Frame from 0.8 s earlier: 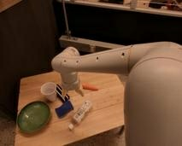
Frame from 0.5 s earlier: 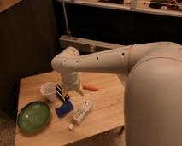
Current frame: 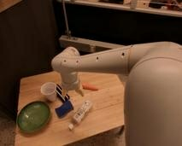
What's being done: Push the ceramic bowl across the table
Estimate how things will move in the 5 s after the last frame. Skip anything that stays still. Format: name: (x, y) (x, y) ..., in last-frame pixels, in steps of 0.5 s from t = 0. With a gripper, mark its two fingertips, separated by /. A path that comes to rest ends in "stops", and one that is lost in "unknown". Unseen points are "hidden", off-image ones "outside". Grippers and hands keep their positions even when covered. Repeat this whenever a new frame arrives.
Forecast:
green ceramic bowl: (34, 117) (34, 117) (34, 117) (34, 117) (34, 117) (34, 117) (34, 117) (34, 117) (34, 117) (36, 116) (44, 113)
blue sponge: (64, 109) (64, 109) (64, 109) (64, 109) (64, 109) (64, 109) (64, 109) (64, 109) (64, 109) (65, 109) (71, 106)
robot's right gripper: (64, 97)/(82, 95) (64, 97)/(82, 95) (64, 97)/(82, 95) (64, 97)/(82, 95) (62, 96)/(80, 94) (44, 94)/(62, 91) (34, 96)/(38, 95) (37, 105)/(38, 105) (38, 112)/(40, 112) (42, 111)/(44, 110) (51, 109)/(52, 108)

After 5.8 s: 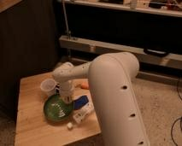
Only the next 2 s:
green ceramic bowl: (59, 108) (66, 105) (74, 102) (80, 100) (84, 100)
black and white striped block: (64, 91) (65, 90) (66, 89) stops
blue sponge: (80, 103) (88, 101) (95, 99) (102, 97) (105, 97)
plastic bottle with white label: (82, 114) (83, 116) (84, 117) (85, 118) (85, 118)
robot's right gripper: (67, 102)/(68, 102) (76, 100)/(77, 100) (84, 98)/(85, 98) (91, 100)/(92, 100) (94, 99)/(96, 99)

